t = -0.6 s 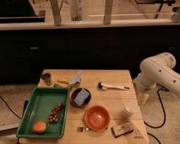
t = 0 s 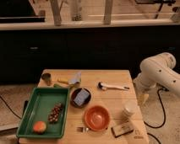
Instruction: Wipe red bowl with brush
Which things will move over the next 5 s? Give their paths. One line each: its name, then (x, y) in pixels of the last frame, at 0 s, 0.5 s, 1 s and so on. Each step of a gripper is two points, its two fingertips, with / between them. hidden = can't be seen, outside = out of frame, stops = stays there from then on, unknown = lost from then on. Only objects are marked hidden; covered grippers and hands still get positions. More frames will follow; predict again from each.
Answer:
robot's right gripper: (140, 105)/(135, 84) (140, 105)/(135, 84) (140, 105)/(135, 84) (140, 105)/(135, 84) (140, 105)/(135, 84) (140, 105)/(135, 84) (140, 105)/(135, 84) (136, 103)/(130, 83) (132, 101)/(125, 82) (129, 99)/(122, 81) (127, 97)/(120, 80)

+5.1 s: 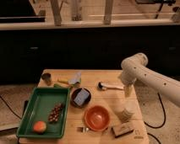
robot's right gripper: (127, 97)/(120, 80) (127, 96)/(119, 80) (126, 95)/(118, 80) (125, 95)/(117, 81) (124, 96)/(116, 82) (124, 96)/(115, 83) (124, 97)/(115, 84) (124, 97)/(115, 84) stops

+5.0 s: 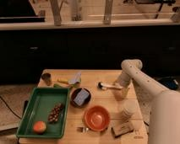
white dish brush: (113, 87) (113, 88) (113, 89) (113, 90) (113, 91) (113, 92) (113, 93) (113, 94) (113, 95) (113, 96) (113, 97)
robot's right gripper: (124, 98)/(114, 85) (123, 98)/(114, 85) (123, 97)/(114, 85) (122, 96)/(115, 87) (119, 92)/(118, 90) (121, 90)/(120, 89) (123, 89)/(122, 88) (123, 89)/(122, 88) (123, 91)/(123, 90) (123, 93)/(122, 92) (121, 94)/(120, 93)

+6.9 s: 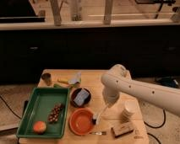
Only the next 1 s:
white dish brush: (102, 113) (96, 115) (94, 116)
red bowl: (82, 121) (78, 122) (78, 122)
robot's right gripper: (109, 107)/(108, 106) (103, 109)/(102, 108) (100, 109)/(98, 109)

